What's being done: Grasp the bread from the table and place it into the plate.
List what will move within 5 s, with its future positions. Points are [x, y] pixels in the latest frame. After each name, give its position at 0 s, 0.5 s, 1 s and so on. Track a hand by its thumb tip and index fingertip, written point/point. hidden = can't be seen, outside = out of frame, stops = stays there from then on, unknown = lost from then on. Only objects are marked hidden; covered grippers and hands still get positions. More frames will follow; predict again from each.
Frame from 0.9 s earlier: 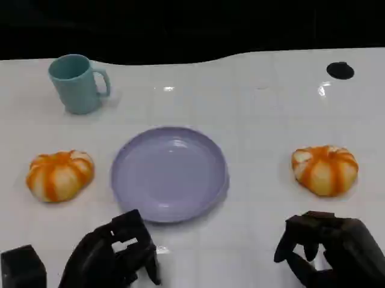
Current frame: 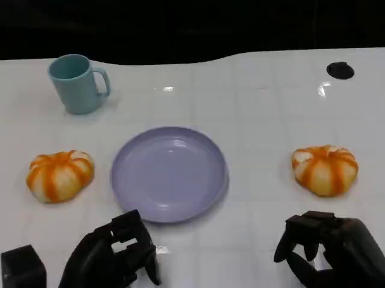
orange-striped round bread: [325, 170] [325, 170] [325, 170] [325, 170] [325, 169] [326, 168] [327, 167] [329, 165] [331, 158] [287, 139] [232, 133]
right robot hand: [288, 255]/[276, 260] [286, 242]/[266, 229] [295, 229]/[271, 193] [313, 221]/[290, 166] [314, 213]/[293, 158] [315, 204]/[296, 149] [315, 195]/[299, 141] [312, 190]/[297, 152] [307, 184]/[297, 160] [265, 167]/[265, 157] [216, 163]/[219, 158]

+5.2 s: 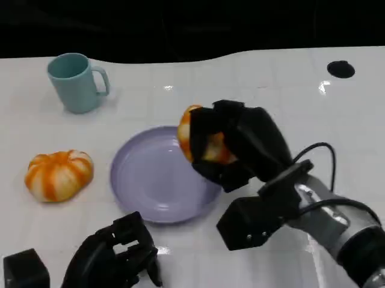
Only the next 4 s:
orange-striped round bread: [208, 135] [186, 154] [181, 154] [171, 149] [157, 154] [156, 169] stops
right robot hand: [194, 164]/[197, 160] [174, 180]/[172, 172] [175, 188]/[153, 158] [176, 191]/[148, 138] [179, 191]/[148, 136] [193, 194]/[162, 146] [225, 207]/[200, 179] [263, 220]/[249, 220] [293, 242]/[279, 249]

